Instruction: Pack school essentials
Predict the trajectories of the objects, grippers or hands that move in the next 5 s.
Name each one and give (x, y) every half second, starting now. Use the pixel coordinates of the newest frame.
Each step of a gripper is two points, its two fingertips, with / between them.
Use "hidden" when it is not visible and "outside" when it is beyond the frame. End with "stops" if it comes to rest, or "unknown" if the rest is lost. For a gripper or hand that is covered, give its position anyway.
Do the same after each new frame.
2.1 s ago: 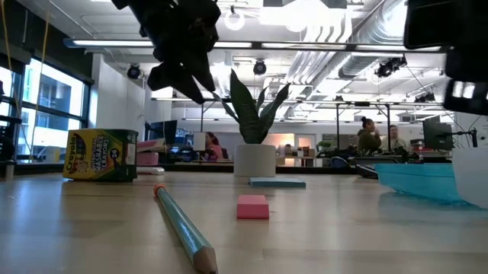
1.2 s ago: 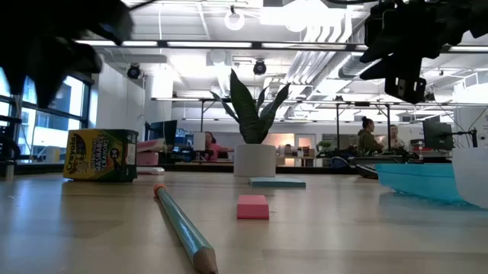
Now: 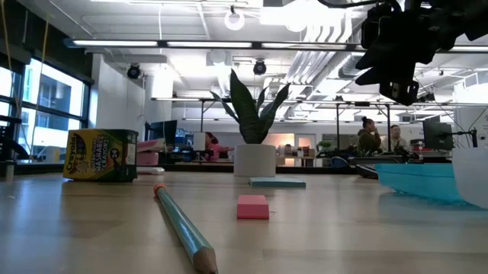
orange pencil with pink eraser cap: hidden hidden hidden hidden hidden hidden (82, 87) (164, 79) (218, 72) (243, 58) (264, 8)
robot's left gripper: outside outside outside outside outside outside outside (115, 131)/(114, 130) (178, 112)/(178, 112) (220, 92)/(221, 91) (256, 37)/(257, 36)
robot's right gripper: (356, 70)/(356, 82) (356, 70)/(356, 83) (355, 71)/(355, 83) (355, 70)/(355, 83) (355, 70)/(355, 83) (355, 70)/(355, 83) (353, 67)/(353, 79) (346, 51)/(346, 64) (324, 24)/(323, 46) (304, 21)/(305, 41) (283, 4)/(284, 23)

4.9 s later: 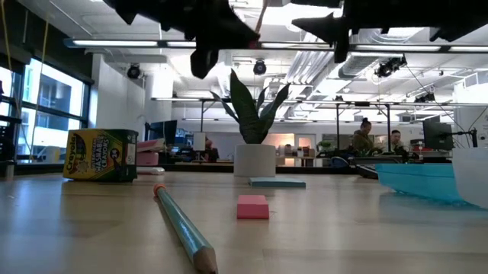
orange pencil with pink eraser cap: (264, 8) (263, 8) (262, 8) (261, 11) (262, 30) (293, 58) (410, 42) (449, 58) (481, 74) (483, 87) hidden
robot's left gripper: (254, 43)/(254, 42) (257, 35)/(257, 33) (256, 36)/(257, 35) (254, 42)/(255, 40) (253, 47)/(255, 39) (235, 78)/(240, 65) (231, 82)/(236, 71) stops
robot's right gripper: (289, 3)/(289, 22) outside/(261, 10) outside/(246, 10) (246, 7)/(246, 9) (246, 23)/(246, 24) (268, 53)/(269, 54) (376, 45)/(376, 47) outside outside outside outside

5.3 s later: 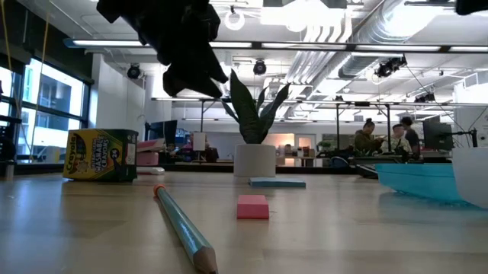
teal pencil with orange eraser cap: (185, 228) (185, 228) (185, 228) (185, 228) (185, 228) (185, 228) (185, 228) (193, 227) (233, 221) (250, 185) (254, 128)
robot's left gripper: (224, 91)/(229, 80) (213, 97)/(214, 83) (215, 52)/(202, 38) (193, 18)/(167, 0) (153, 33)/(110, 18) (161, 114)/(118, 118) (189, 153)/(155, 159) (197, 186)/(165, 192) (180, 198)/(166, 199) (171, 197)/(167, 197) (160, 171)/(157, 171)
robot's right gripper: outside outside outside outside outside outside outside outside/(319, 9) outside/(316, 12) outside outside

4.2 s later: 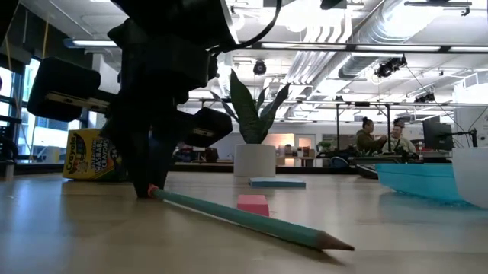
teal pencil with orange eraser cap: (249, 219) (252, 162) (255, 105) (268, 52) hidden hidden hidden hidden hidden hidden hidden
robot's left gripper: (174, 199)/(170, 199) (166, 189)/(163, 189) (163, 154)/(161, 154) (198, 108)/(196, 106) (246, 66)/(244, 64) outside outside outside outside outside outside
robot's right gripper: outside/(325, 5) outside outside outside outside outside outside outside outside outside outside

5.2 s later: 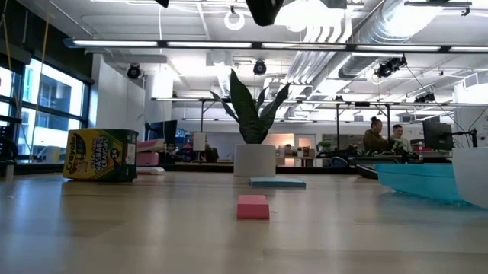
robot's left gripper: outside outside (309, 9)/outside (297, 30)/(296, 8) (271, 36)/(270, 18) (251, 38)/(252, 24) stops

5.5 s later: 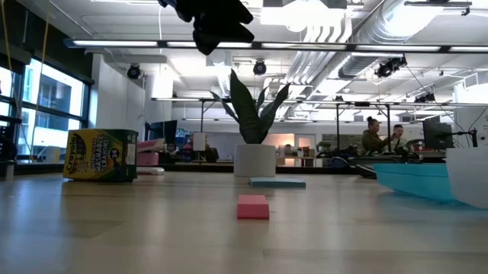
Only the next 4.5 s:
robot's left gripper: (252, 39)/(251, 26) (252, 39)/(251, 26) (243, 44)/(243, 32) (219, 25)/(217, 11) (171, 18)/(166, 2) (120, 24)/(116, 11) (101, 46)/(96, 35) (101, 56)/(95, 46) (116, 49)/(113, 38) (121, 57)/(124, 47)
robot's right gripper: outside outside outside outside outside/(366, 8) outside/(240, 10) outside outside/(213, 1) (258, 31)/(276, 46) (273, 8)/(296, 27)

